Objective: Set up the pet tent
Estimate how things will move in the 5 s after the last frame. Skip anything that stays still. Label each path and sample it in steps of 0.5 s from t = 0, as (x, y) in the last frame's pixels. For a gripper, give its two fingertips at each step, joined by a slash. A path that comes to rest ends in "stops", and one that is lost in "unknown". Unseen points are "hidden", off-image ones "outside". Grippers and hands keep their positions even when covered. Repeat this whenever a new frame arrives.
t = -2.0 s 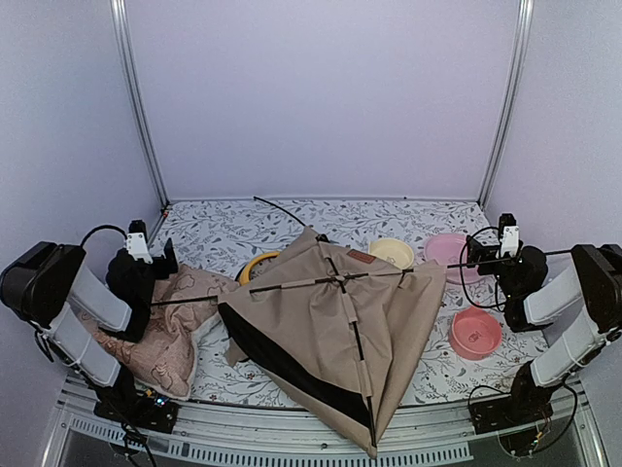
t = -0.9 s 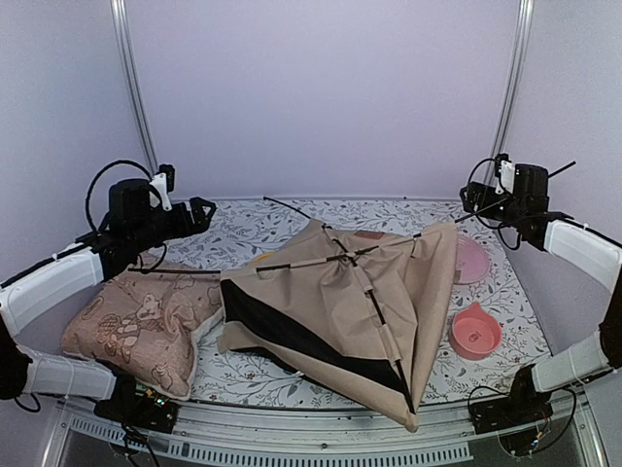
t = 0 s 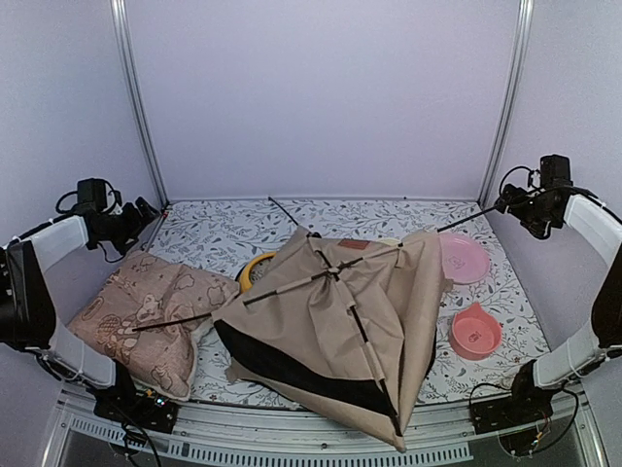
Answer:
beige fabric pet tent with black poles: (335, 321) (342, 323) (342, 323) (342, 323) (342, 315) (341, 292) (342, 261) (347, 222) (349, 204) stops
robot's left gripper: (139, 237)/(160, 213) (171, 192)/(196, 180) (284, 260)/(305, 272) (316, 286)/(329, 300) (319, 293)/(320, 293) (301, 255)/(302, 255) (298, 235)/(299, 235) (305, 196)/(306, 196) (311, 192)/(312, 192) (319, 199)/(320, 199) (331, 203)/(331, 203)
robot's right gripper: (497, 204)/(524, 222) (509, 184)/(535, 203) (510, 181)/(536, 200) (510, 182)/(536, 200) (515, 172)/(543, 190) (532, 137)/(561, 156) (484, 124)/(511, 142) (403, 148)/(434, 159) (353, 173)/(382, 187) (350, 171)/(372, 190) (361, 172)/(376, 192)

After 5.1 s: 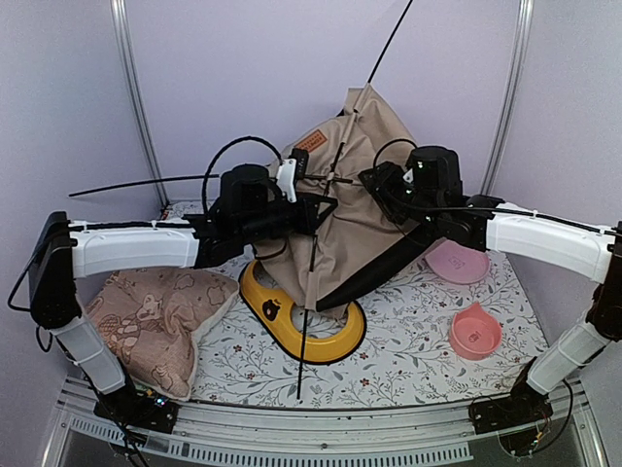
beige fabric pet tent with black poles: (345, 204) (368, 186) (391, 168) (405, 139) (413, 101) (423, 81) (423, 80) (418, 85) (416, 88) (416, 88) (412, 91)
robot's left gripper: (335, 203)/(335, 203) (336, 204)/(337, 204) (335, 192)/(344, 193) (302, 159)/(318, 163) (262, 137)/(280, 142) (290, 126)/(305, 135) (309, 149)/(324, 161) (329, 164)/(335, 169) (318, 178)/(330, 189) (320, 148)/(334, 160) (332, 182)/(334, 184)
robot's right gripper: (362, 174)/(375, 193) (367, 169)/(369, 173) (376, 145)/(378, 148) (406, 82)/(408, 84) (411, 57)/(412, 58) (429, 20)/(430, 21) (421, 21)/(422, 23) (407, 36)/(408, 37) stops

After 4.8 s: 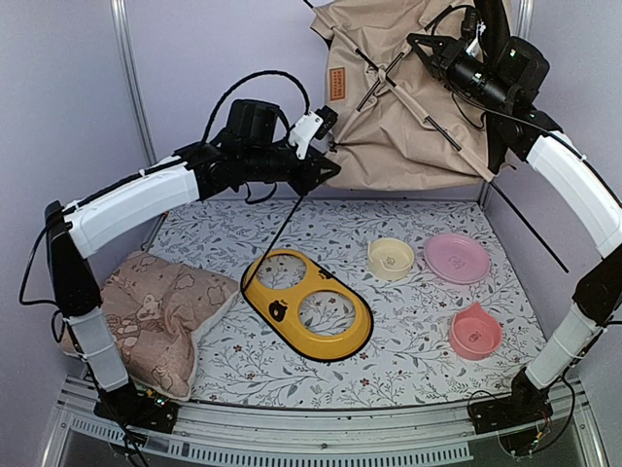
beige fabric pet tent with black poles: (416, 88) (402, 98) (382, 84) (340, 100) (277, 95) (260, 87) (262, 95) (264, 108) (267, 122) (280, 160) (268, 178)
robot's left gripper: (333, 166)/(339, 171) (325, 187)/(325, 188) (305, 157)/(306, 157) (294, 182)/(295, 182) (285, 182)/(286, 182) (284, 168)/(285, 168) (289, 171)/(290, 171) (298, 177)/(298, 176) (311, 199)/(312, 199) (316, 233)/(317, 233) (312, 244)/(314, 243)
robot's right gripper: (408, 38)/(409, 40) (404, 43)/(405, 46) (378, 49)/(390, 63) (396, 83)/(407, 88) (353, 129)/(364, 122) (307, 278)/(324, 264) (309, 324)/(323, 314) (312, 327)/(317, 324) (329, 352)/(329, 351) (350, 381)/(351, 380) (349, 388)/(350, 387)

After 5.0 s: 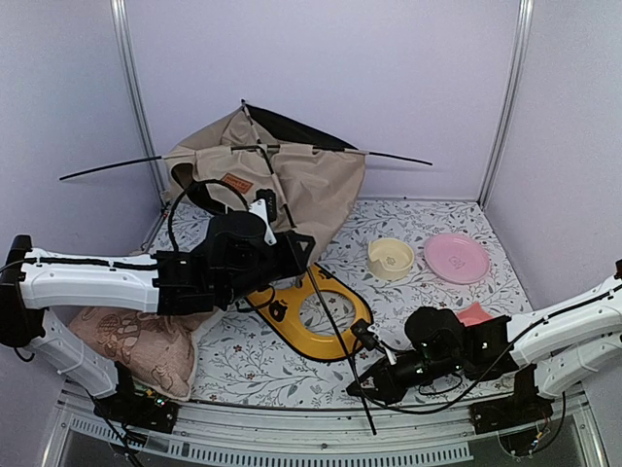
beige fabric pet tent with black poles: (267, 178) (255, 204) (252, 227) (249, 215) (245, 205) (243, 200) stops
robot's left gripper: (311, 244)/(314, 243) (300, 253)/(309, 251) (274, 249)/(292, 247) (224, 278)/(242, 276) (243, 284)/(261, 292) (260, 261)/(280, 272) (263, 249)/(282, 258) (268, 250)/(283, 257) (274, 247)/(283, 251) (278, 248)/(278, 248) (276, 267)/(276, 267)
robot's right gripper: (348, 388)/(349, 387) (331, 378)/(332, 378) (314, 354)/(315, 353) (299, 333)/(300, 333) (284, 316)/(285, 316) (276, 305)/(278, 305) (277, 307)/(278, 308) (276, 304)/(277, 304) (276, 305)/(278, 305) (276, 306)/(278, 306) (272, 308)/(273, 308)

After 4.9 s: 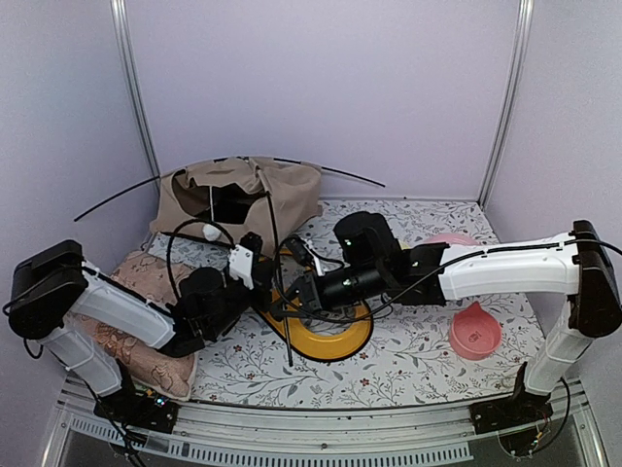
robot's left gripper: (278, 263)/(278, 263) (263, 280)/(263, 280) (258, 289)/(258, 289) (259, 306)/(259, 306) (256, 312)/(256, 312) (254, 313)/(254, 313) stops
robot's right gripper: (273, 308)/(274, 309) (263, 287)/(264, 288) (251, 260)/(252, 261) (245, 247)/(246, 247) stops

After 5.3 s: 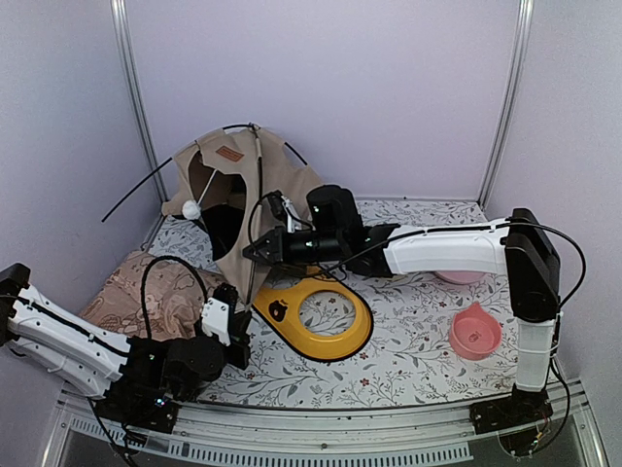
beige fabric pet tent with black poles: (245, 202) (244, 202) (244, 202) (246, 200) (250, 193) (252, 187) stops
robot's left gripper: (251, 319)/(251, 319) (251, 319)/(251, 319) (252, 317)/(252, 317) (253, 312)/(253, 312) (256, 302)/(258, 303) (232, 290)/(240, 292) (246, 291)/(257, 298) (251, 283)/(260, 290) (252, 282)/(259, 288) (252, 280)/(260, 286) (258, 279)/(263, 283)
robot's right gripper: (249, 249)/(250, 249) (250, 251)/(251, 251) (247, 249)/(248, 249) (248, 246)/(249, 246) (259, 234)/(260, 234) (259, 235)/(260, 235) (259, 228)/(260, 228) stops

